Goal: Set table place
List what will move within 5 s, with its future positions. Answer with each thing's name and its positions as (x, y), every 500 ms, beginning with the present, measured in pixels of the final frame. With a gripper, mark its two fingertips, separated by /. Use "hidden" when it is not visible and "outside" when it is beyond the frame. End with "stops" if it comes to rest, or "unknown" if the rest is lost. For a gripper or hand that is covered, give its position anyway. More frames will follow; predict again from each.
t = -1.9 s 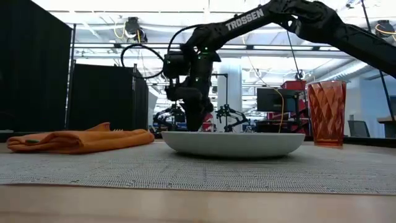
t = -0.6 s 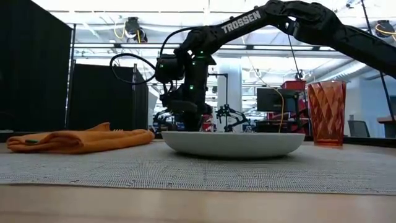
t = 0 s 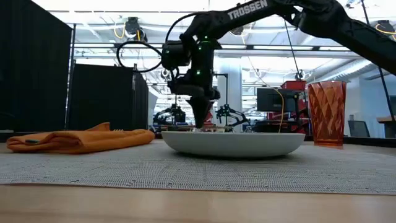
gold table knife: (198, 127) (214, 105) (235, 92) (256, 80) (301, 74) (351, 82) (371, 94) (363, 104) (354, 110) (356, 112) (354, 126)
right gripper: (197, 128)/(200, 128) (213, 105)/(216, 105) (234, 93)/(237, 93) (255, 80)/(258, 80) (292, 77)/(296, 77) (343, 85)/(348, 84) (383, 92)/(385, 91) (380, 102)/(383, 101) (368, 110)/(374, 109) (374, 113)/(379, 112) (352, 129)/(358, 128)

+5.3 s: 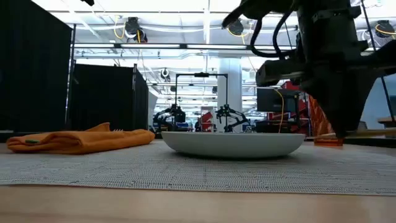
gold table knife: (353, 134) (350, 151) (350, 157) stops
right gripper: (339, 138)/(345, 137) (336, 152)/(345, 151) (333, 151)/(353, 151) (308, 112)/(326, 113) (267, 56)/(279, 61) (256, 42)/(264, 47) (259, 18)/(265, 24) outside outside outside outside
left gripper: (84, 1)/(92, 6) outside outside outside (90, 19)/(95, 19) (112, 58)/(116, 58) (115, 96)/(120, 96) (113, 119)/(120, 119) (119, 132)/(126, 132) (122, 136)/(128, 136) (124, 137)/(128, 137)

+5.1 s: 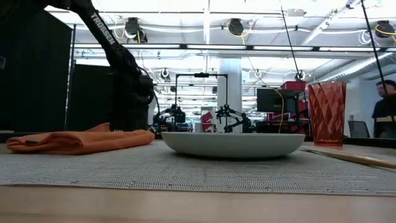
gold spoon with green handle: hidden hidden (133, 111) (166, 83) (226, 66) (298, 71) (348, 57) (348, 63) (331, 76) (323, 84) (318, 88)
left gripper: (124, 137)/(127, 137) (132, 125)/(135, 125) (144, 109)/(148, 109) (181, 82)/(184, 80) (230, 66)/(233, 64) (296, 73)/(300, 70) (336, 62)/(341, 58) (332, 70)/(337, 65) (321, 80)/(326, 75) (315, 86)/(320, 83) (312, 90)/(316, 86)

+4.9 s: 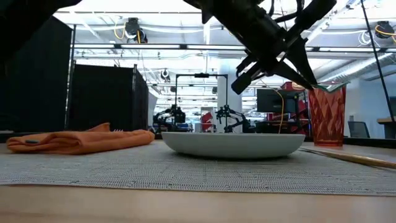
gold spoon with green handle: (319, 87) (305, 79) (287, 49) (285, 25) (290, 15) (290, 9) hidden hidden hidden hidden hidden
right gripper: outside outside (317, 1)/(318, 0) (304, 4)/(306, 0) (291, 9)/(292, 2) (291, 11)/(291, 3) (293, 9)/(293, 0) outside outside outside outside
left gripper: (312, 90)/(317, 85) (302, 79)/(303, 75) (286, 49)/(287, 45) (283, 28)/(288, 24) (288, 18)/(291, 13) (288, 13)/(288, 6) outside outside outside outside outside

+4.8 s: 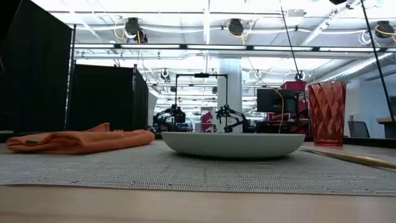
gold spoon with green handle: hidden hidden hidden hidden (385, 42) (387, 72) (372, 99) (363, 118) (361, 118) (361, 125) (355, 142)
right gripper: outside outside outside outside (369, 47)/(374, 41) (373, 78)/(379, 71) (350, 98)/(355, 91) (332, 113)/(337, 107) (325, 112)/(331, 105) (325, 117)/(332, 112) (322, 114)/(327, 112)

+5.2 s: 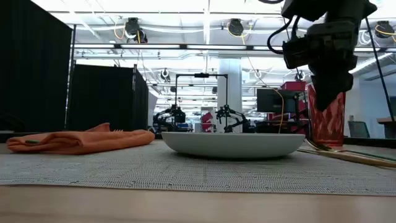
gold spoon with green handle: (350, 152) (350, 152) (350, 152) (350, 152) (348, 152) (349, 148) (353, 142) (353, 146) (353, 149) stops
right gripper: (319, 111)/(324, 110) (331, 136)/(336, 135) (339, 152)/(345, 151) (340, 154)/(347, 152) (336, 154)/(344, 153) (334, 149)/(340, 149) (338, 144)/(343, 144) (336, 148)/(342, 147) (334, 151)/(340, 151) (326, 148)/(342, 151) (320, 121)/(335, 128)

